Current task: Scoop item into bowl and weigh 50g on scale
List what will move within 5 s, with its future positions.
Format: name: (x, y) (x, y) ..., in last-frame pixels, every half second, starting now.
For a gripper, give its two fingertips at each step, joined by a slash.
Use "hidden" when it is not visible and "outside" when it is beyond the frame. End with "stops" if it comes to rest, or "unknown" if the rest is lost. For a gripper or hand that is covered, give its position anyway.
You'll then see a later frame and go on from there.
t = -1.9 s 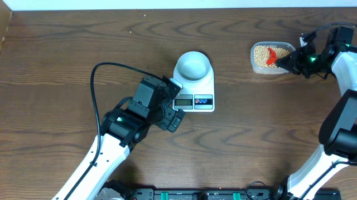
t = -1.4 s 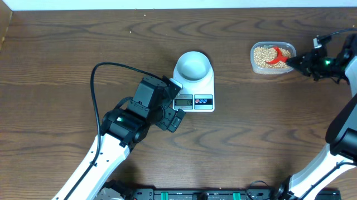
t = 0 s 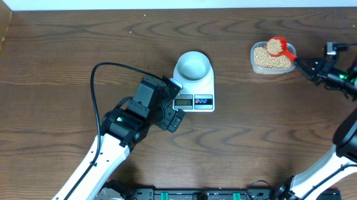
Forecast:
red measuring scoop: (279, 48) (246, 47) (215, 48) (202, 53) (198, 55) (199, 60) (197, 63) (199, 60) (205, 53) (226, 49) (248, 46)
robot's right gripper: (293, 60)/(293, 60) (262, 55)/(262, 55) (232, 54)/(232, 54) (218, 57)/(218, 57) (209, 62)/(209, 62) (212, 64)/(212, 64) (208, 68)/(208, 68) (208, 65)/(208, 65) (206, 64)/(206, 64) (210, 62)/(210, 62) (245, 55)/(245, 55)

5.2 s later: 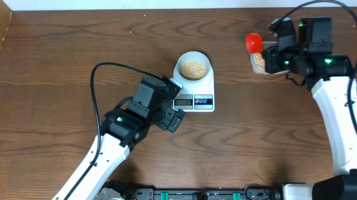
red measuring scoop: (256, 45) (274, 44) (276, 45) (278, 47) (276, 52) (272, 57) (274, 57) (283, 53) (281, 45) (243, 45) (224, 49)
robot's right gripper: (264, 54)/(264, 54) (286, 52)/(286, 52) (283, 51)/(283, 51) (287, 54)/(287, 54) (283, 61)/(283, 61) (275, 63)/(275, 63) (285, 63)/(285, 63) (298, 62)/(298, 62) (299, 55)/(299, 55) (258, 53)/(258, 53) (225, 59)/(225, 59)

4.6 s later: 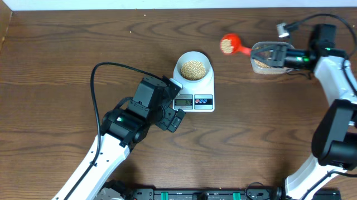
red measuring scoop: (234, 45) (222, 50) (210, 55) (199, 61) (198, 62) (197, 63) (196, 62) (195, 62) stops
robot's right gripper: (250, 54)/(250, 54) (223, 60)/(223, 60) (212, 63)/(212, 63) (210, 66)/(210, 66) (207, 69)/(207, 69) (208, 69)/(208, 69) (208, 68)/(208, 68) (207, 67)/(207, 67) stops

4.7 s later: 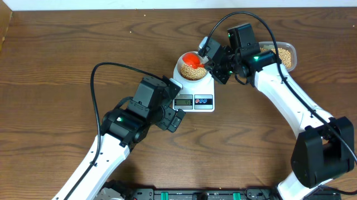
red measuring scoop: (192, 61) (203, 55) (234, 37) (276, 44) (273, 52) (269, 54) (267, 51) (265, 47) (239, 47) (211, 52) (202, 55)
robot's right gripper: (206, 66)/(206, 66) (206, 66)/(206, 66) (238, 45)/(238, 45) (284, 52)/(284, 52) (279, 59)/(279, 59) (272, 60)/(272, 60) (287, 57)/(287, 57) (285, 55)/(285, 55) (252, 54)/(252, 54) (225, 57)/(225, 57) (217, 59)/(217, 59)

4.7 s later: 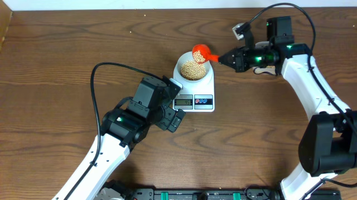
red measuring scoop: (204, 54) (200, 56) (197, 57) (196, 58) (196, 58) (196, 58) (196, 57) (196, 57) (198, 56) (199, 53) (204, 48)
robot's right gripper: (219, 59)/(219, 59) (217, 59)/(217, 59) (211, 62)/(211, 62) (210, 63)/(210, 63) (210, 63)/(210, 63) (210, 63)/(210, 63) (211, 62)/(211, 62) (210, 63)/(210, 63) (214, 61)/(214, 61) (214, 60)/(214, 60) (222, 53)/(222, 53)

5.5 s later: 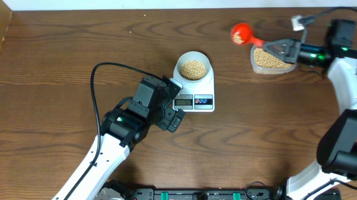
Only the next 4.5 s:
red measuring scoop: (244, 35) (282, 49) (284, 52) (289, 48) (293, 47) (282, 52) (273, 57) hidden hidden hidden
robot's right gripper: (265, 46)/(265, 46) (300, 62)/(300, 62) (301, 64)/(301, 64) (306, 60)/(306, 60) (309, 59)/(309, 59) (298, 61)/(298, 61) (278, 64)/(278, 64) (276, 65)/(276, 65) (276, 60)/(276, 60) (268, 58)/(281, 59)

